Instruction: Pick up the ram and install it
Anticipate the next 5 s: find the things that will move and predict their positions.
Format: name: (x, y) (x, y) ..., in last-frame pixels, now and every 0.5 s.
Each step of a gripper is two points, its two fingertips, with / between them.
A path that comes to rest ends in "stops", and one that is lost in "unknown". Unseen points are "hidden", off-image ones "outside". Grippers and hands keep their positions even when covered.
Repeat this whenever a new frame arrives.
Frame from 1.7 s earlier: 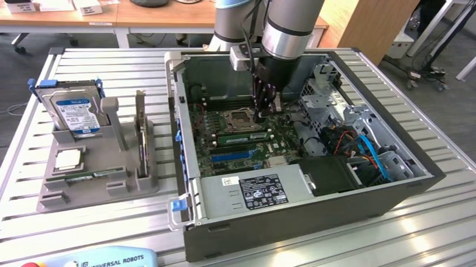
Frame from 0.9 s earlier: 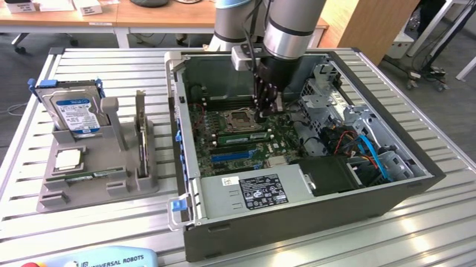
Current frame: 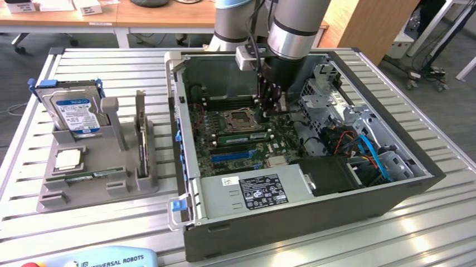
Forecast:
gripper: (262, 121)/(262, 121) (265, 120)/(265, 120) (268, 120)/(268, 120) (271, 120)/(271, 120) stops

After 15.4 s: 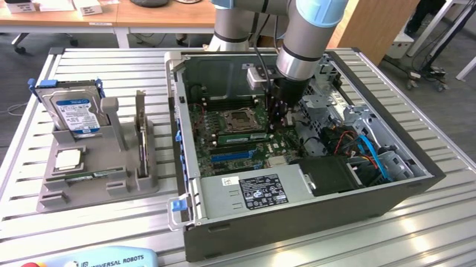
gripper: (269, 132)/(269, 132) (269, 132)/(269, 132) (270, 130)/(270, 130) (271, 128)/(271, 128) (271, 126)/(271, 126) (271, 125)/(271, 126) (269, 126)/(270, 126) (264, 126)/(264, 126) (258, 127)/(258, 127) (251, 128)/(251, 128) (245, 128)/(245, 128)

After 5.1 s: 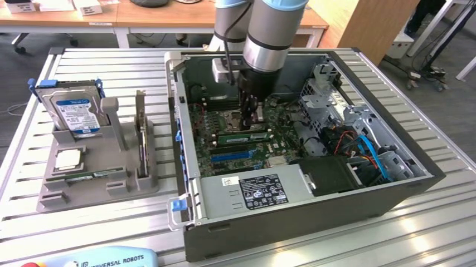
gripper: (244, 128)/(244, 128) (238, 129)/(238, 129) (236, 129)/(236, 129) (236, 129)/(236, 129) (236, 129)/(236, 130) (236, 130)/(236, 130) stops

